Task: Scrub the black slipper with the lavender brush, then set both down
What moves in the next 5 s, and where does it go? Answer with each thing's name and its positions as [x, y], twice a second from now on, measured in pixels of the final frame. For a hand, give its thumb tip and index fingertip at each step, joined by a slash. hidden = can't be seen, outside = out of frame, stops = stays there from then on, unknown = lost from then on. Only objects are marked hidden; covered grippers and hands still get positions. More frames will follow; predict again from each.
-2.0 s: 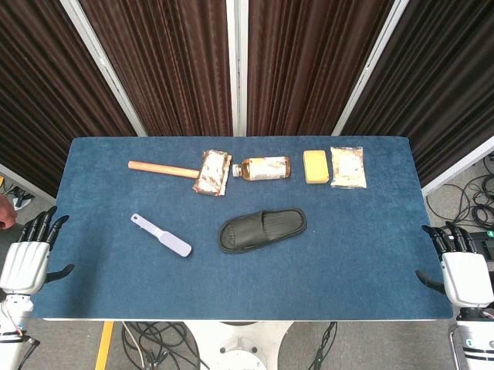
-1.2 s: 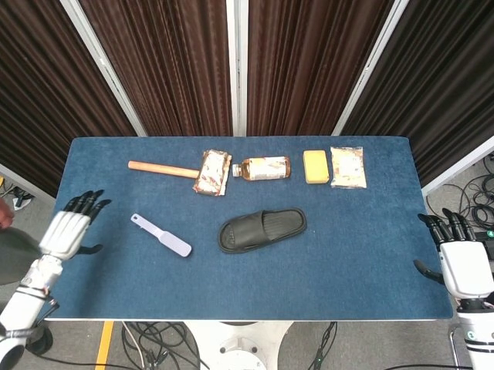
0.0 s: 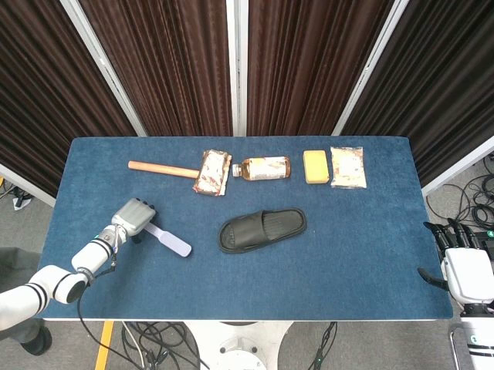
lavender brush: [162, 236] [164, 237] [164, 238] [163, 240] [166, 240] [172, 229] [170, 205] [163, 179] [177, 201] [199, 228] [214, 235]
left robot hand: [140, 241]/[154, 215] [140, 244]/[155, 223] [142, 241]/[153, 225] [140, 237]/[152, 225] [144, 238]/[155, 224] [152, 235]/[159, 221] [157, 224]/[162, 209] [158, 212]/[163, 198] [164, 224]/[170, 208] [180, 240]/[187, 225] [193, 243]/[202, 229]
right robot hand: [418, 269]/[424, 223] [415, 269]/[421, 224] [415, 271]/[421, 225] [415, 272]/[421, 227] [411, 268]/[417, 222] [402, 258]/[402, 210] [393, 258]/[390, 211] [375, 260]/[367, 214] [339, 254]/[324, 210] [306, 247]/[284, 206] [293, 242]/[273, 207]

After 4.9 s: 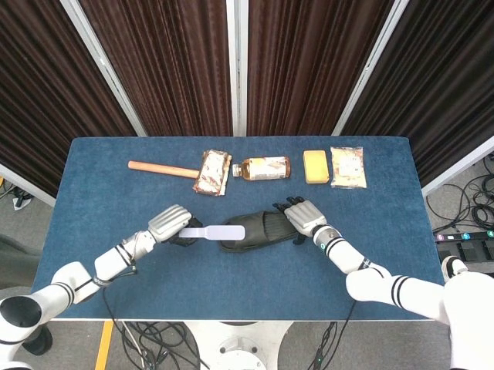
lavender brush: [212, 233] [223, 243] [219, 241] [213, 234] [218, 238] [208, 217] [222, 242] [212, 221] [196, 216] [189, 228] [183, 232]
black slipper: [262, 230] [255, 234] [254, 235] [253, 235] [253, 235] [252, 236] [254, 237] stops
left robot hand: [191, 242]/[200, 227] [201, 248]/[211, 234] [197, 240]/[208, 227] [191, 234]/[200, 219] [196, 238]/[206, 223] [188, 222]/[193, 207] [199, 242]/[209, 227] [191, 227]/[198, 210] [178, 226]/[183, 207] [174, 237]/[181, 203] [151, 238]/[158, 194]
right robot hand: [294, 242]/[273, 205] [288, 240]/[270, 213] [289, 240]/[270, 214] [288, 240]/[270, 214] [287, 241]/[269, 214] [286, 241]/[269, 214] [288, 242]/[270, 214] [289, 243]/[270, 212] [300, 243]/[274, 204] [338, 235]/[322, 187] [379, 234]/[372, 185]

